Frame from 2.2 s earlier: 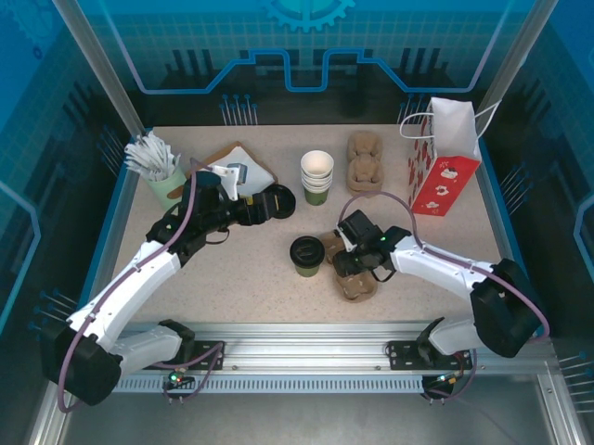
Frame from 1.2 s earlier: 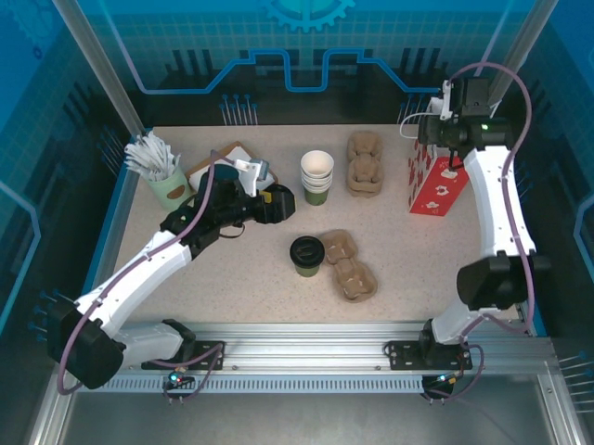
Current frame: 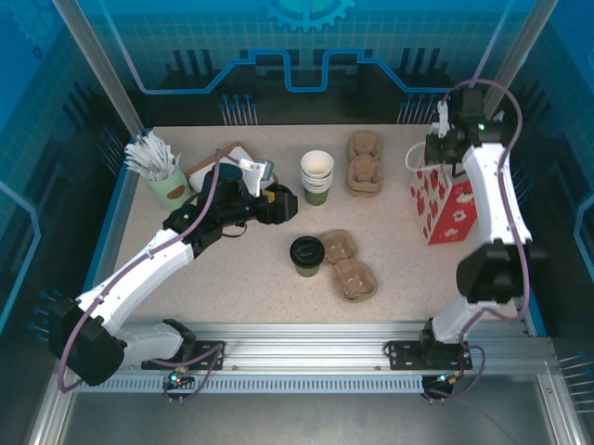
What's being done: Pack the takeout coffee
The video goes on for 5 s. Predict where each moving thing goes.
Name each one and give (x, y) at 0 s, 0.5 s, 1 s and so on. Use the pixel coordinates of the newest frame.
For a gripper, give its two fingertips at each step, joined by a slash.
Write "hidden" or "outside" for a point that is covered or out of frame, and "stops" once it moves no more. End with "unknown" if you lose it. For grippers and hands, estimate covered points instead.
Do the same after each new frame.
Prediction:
red and white paper bag: (449, 188) (426, 219) (397, 214) (389, 211) (383, 210) stops
robot's left gripper: (276, 196)/(298, 201) (272, 201)/(295, 206) (271, 200)/(294, 206) (271, 200)/(294, 205) (269, 202)/(293, 207) (261, 209)/(287, 214) (246, 218)/(274, 221) (242, 216)/(271, 220) stops
robot's right gripper: (438, 154)/(438, 154) (408, 199)/(408, 199) (383, 193)/(383, 193) (369, 186)/(369, 186) (363, 198)/(380, 185) (351, 248)/(373, 229) (346, 283)/(369, 265) (339, 272)/(357, 260) (332, 266)/(346, 258) (338, 265)/(350, 257) (341, 263)/(354, 257)

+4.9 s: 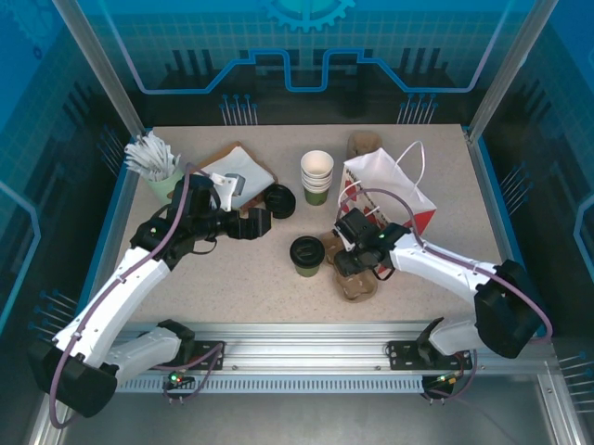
red and white paper bag: (383, 210) (382, 209) (382, 209) (382, 209) (382, 209) (382, 209) (383, 209) (370, 215) (366, 218) (387, 210) (401, 205)
brown pulp cup carrier: (348, 265) (348, 265) (348, 265) (348, 265) (349, 264) (351, 260) (348, 247) (330, 235) (321, 234) (329, 245) (333, 253)
robot's right gripper: (343, 264)/(356, 258) (341, 265)/(354, 259) (341, 267)/(354, 261) (340, 268)/(353, 263) (340, 268)/(352, 262) (346, 264)/(355, 260) (345, 247)/(354, 244) (326, 237)/(334, 233) (316, 229)/(324, 224) (328, 248)/(335, 244) (325, 260)/(332, 254)

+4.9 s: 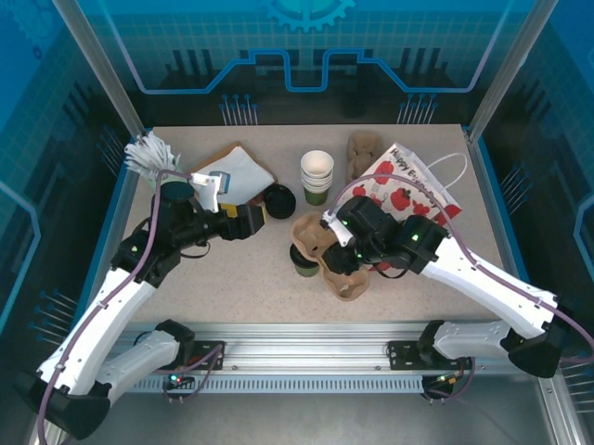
red and white paper bag: (399, 203) (407, 213) (414, 215) (420, 213) (421, 212) (421, 212) (421, 212) (424, 208) (436, 184) (443, 170) (429, 188)
brown pulp cup carrier: (330, 256) (343, 243) (355, 238) (365, 238) (355, 243) (343, 248) stops
robot's left gripper: (240, 208)/(264, 211) (246, 206)/(269, 207) (247, 204)/(271, 206) (247, 205)/(271, 206) (247, 206)/(271, 207) (256, 205)/(279, 207) (277, 207)/(299, 211) stops
robot's right gripper: (328, 258)/(334, 253) (343, 232)/(351, 228) (354, 257)/(362, 254) (365, 241)/(372, 239) (342, 246)/(353, 241) (371, 198)/(395, 194) (444, 167)/(474, 172) (461, 171)/(475, 171) (472, 145)/(473, 145) (436, 143)/(436, 143) (415, 165)/(416, 165)

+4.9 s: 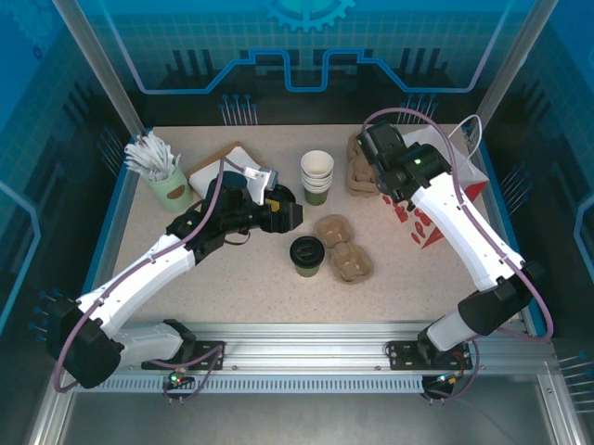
red and white paper bag: (432, 185) (420, 197) stops
brown pulp cup carrier: (343, 248) (343, 248) (343, 248) (343, 248) (343, 248) (343, 248) (343, 248) (345, 248) (346, 248) (347, 245) (346, 220)
robot's left gripper: (280, 206)/(304, 211) (280, 206)/(303, 211) (279, 206)/(303, 211) (266, 202)/(292, 206) (262, 200)/(287, 205) stops
robot's right gripper: (416, 164)/(417, 164) (408, 171)/(409, 170) (384, 186)/(403, 174) (346, 239)/(363, 224) (339, 248)/(355, 240) (336, 247)/(350, 241) (336, 249)/(350, 244) (337, 251)/(351, 246) (336, 251)/(349, 245) (345, 248)/(353, 245) (338, 226)/(344, 222)

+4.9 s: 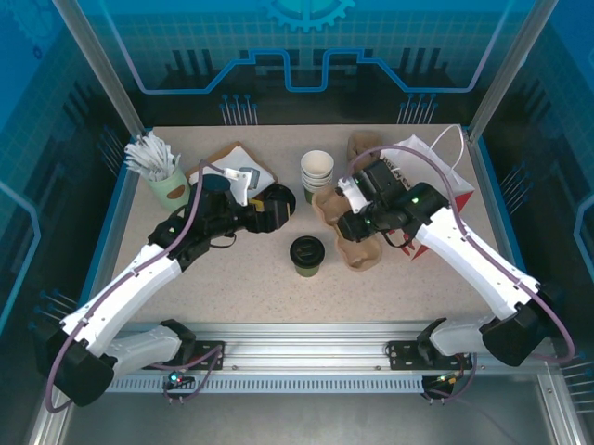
red and white paper bag: (420, 197) (420, 197) (420, 197) (420, 197) (415, 198) (401, 206) (393, 214) (391, 215) stops
brown pulp cup carrier: (347, 229) (341, 185) (378, 164) (415, 143) (426, 138) (412, 148) (401, 163) (398, 176) (399, 175) (395, 171) (395, 176)
robot's left gripper: (262, 204)/(287, 208) (253, 189)/(279, 189) (321, 181)/(341, 182) (376, 194)/(384, 195) (381, 195)/(381, 195) (372, 188)/(373, 188) (359, 197)/(359, 197) (350, 199)/(351, 199) (348, 200)/(348, 200) stops
robot's right gripper: (344, 228)/(351, 224) (338, 189)/(344, 185) (405, 139)/(413, 137) (426, 137)/(433, 136) (424, 140)/(431, 138) (413, 148)/(419, 146) (396, 165)/(402, 163) (395, 176)/(400, 174) (396, 176)/(401, 174) (392, 170)/(397, 167) (391, 179)/(396, 176)

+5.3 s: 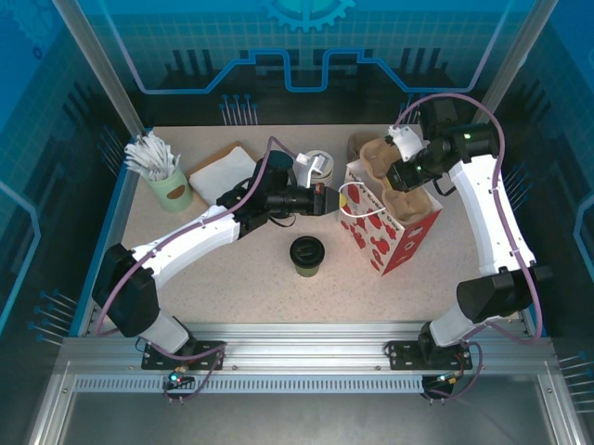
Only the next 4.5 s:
red and white paper bag: (388, 214) (388, 218) (389, 221) (390, 221) (391, 222) (391, 222) (389, 224) (387, 226) stops
brown pulp cup carrier: (396, 181) (394, 190) (393, 198) (394, 198) (394, 198) (394, 198) (393, 201) (393, 205) (393, 207) (393, 209)
robot's left gripper: (345, 202)/(345, 202) (344, 202)/(345, 202) (343, 201)/(343, 201) (334, 202)/(345, 203) (335, 163)/(349, 166) (346, 172)/(354, 174) stops
robot's right gripper: (392, 182)/(397, 179) (391, 188)/(396, 186) (389, 199)/(394, 197) (390, 200)/(395, 197) (390, 199)/(395, 197) (390, 199)/(395, 197) (390, 200)/(395, 198) (388, 208)/(393, 205) (389, 209)/(394, 207) (389, 213)/(394, 210)

